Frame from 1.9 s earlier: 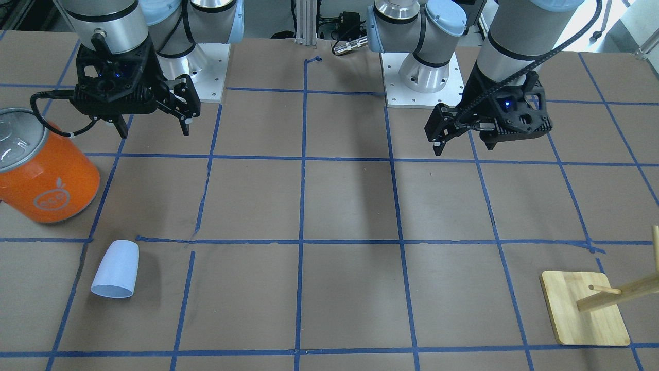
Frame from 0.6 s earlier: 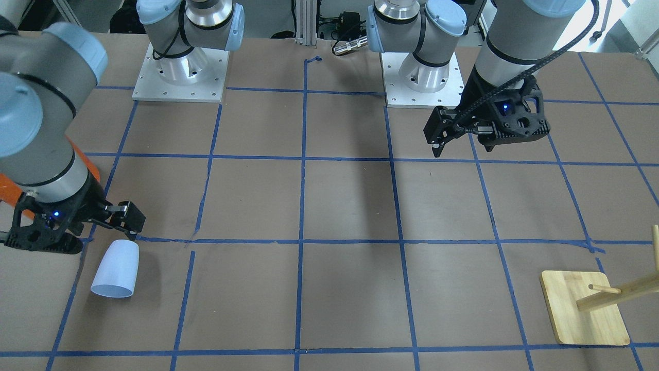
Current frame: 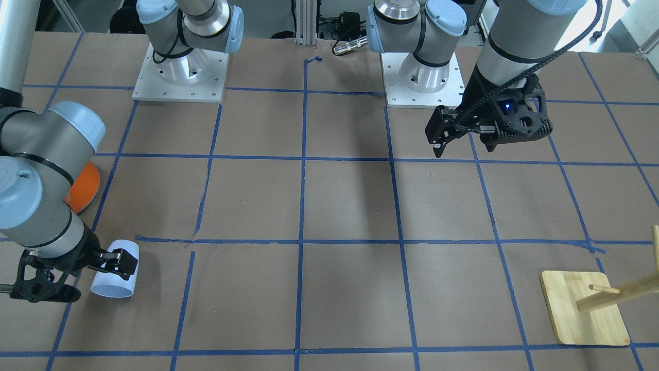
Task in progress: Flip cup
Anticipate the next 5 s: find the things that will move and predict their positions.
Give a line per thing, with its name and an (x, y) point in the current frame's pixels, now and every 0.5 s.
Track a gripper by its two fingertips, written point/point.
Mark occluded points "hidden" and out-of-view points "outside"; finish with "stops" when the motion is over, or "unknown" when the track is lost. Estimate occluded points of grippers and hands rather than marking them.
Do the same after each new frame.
light blue cup: (116, 269) (118, 269) (120, 269) (121, 269) (123, 267) (132, 259) (193, 251) (268, 244) (286, 244) (305, 244) (322, 243)
robot's left gripper: (485, 148)/(438, 154) (486, 149)/(439, 154) (485, 149)/(438, 155) (485, 149)/(438, 154) (485, 149)/(439, 155) (487, 154)/(440, 160) (492, 155)/(446, 162) (504, 156)/(458, 165) (514, 160)/(471, 171) stops
robot's right gripper: (126, 275)/(79, 272) (137, 280)/(93, 278) (143, 282)/(100, 283) (142, 281)/(98, 286) (139, 280)/(101, 287) (159, 267)/(120, 279) (256, 246)/(225, 268) (318, 222)/(306, 252) (332, 221)/(331, 251) (335, 225)/(336, 254) (337, 227)/(338, 257)

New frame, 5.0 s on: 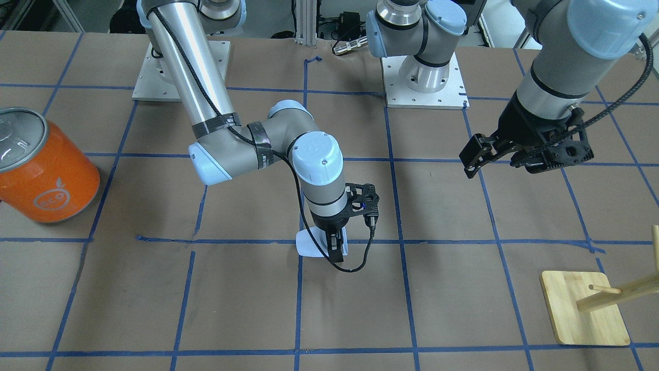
light blue cup: (322, 243) (324, 244) (326, 244) (327, 244) (327, 244) (327, 244) (327, 244) (328, 244) (351, 257) (393, 281) (437, 296)
robot's left gripper: (513, 165)/(470, 175) (513, 165)/(470, 176) (502, 176)/(460, 185) (449, 207)/(412, 211) (392, 223)/(359, 223) (367, 235)/(335, 234) (355, 242)/(324, 242) (338, 244)/(321, 244) (337, 257)/(333, 257) (369, 278)/(366, 278) (439, 296)/(435, 296)
robot's right gripper: (337, 227)/(338, 257) (336, 223)/(337, 256) (296, 206)/(282, 244) (268, 160)/(237, 196) (237, 149)/(190, 176) (216, 152)/(159, 165) (182, 153)/(122, 155) (167, 148)/(106, 148) (178, 137)/(120, 139) (179, 131)/(122, 134) (175, 127)/(117, 129)

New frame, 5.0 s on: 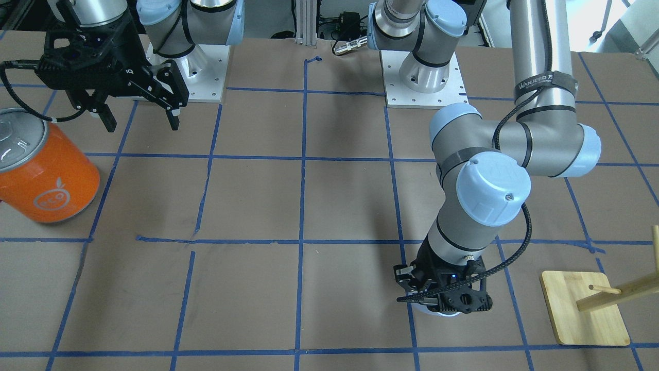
light blue cup: (437, 296) hidden hidden (478, 297) stops
robot's left gripper: (437, 296)/(433, 296) (468, 306)/(464, 306) (465, 301)/(461, 301) (482, 286)/(448, 289) (501, 219)/(454, 225) (500, 151)/(450, 157) (475, 140)/(426, 142) (475, 137)/(425, 139) (473, 129)/(423, 129) (467, 131)/(418, 130) (465, 131)/(417, 131)

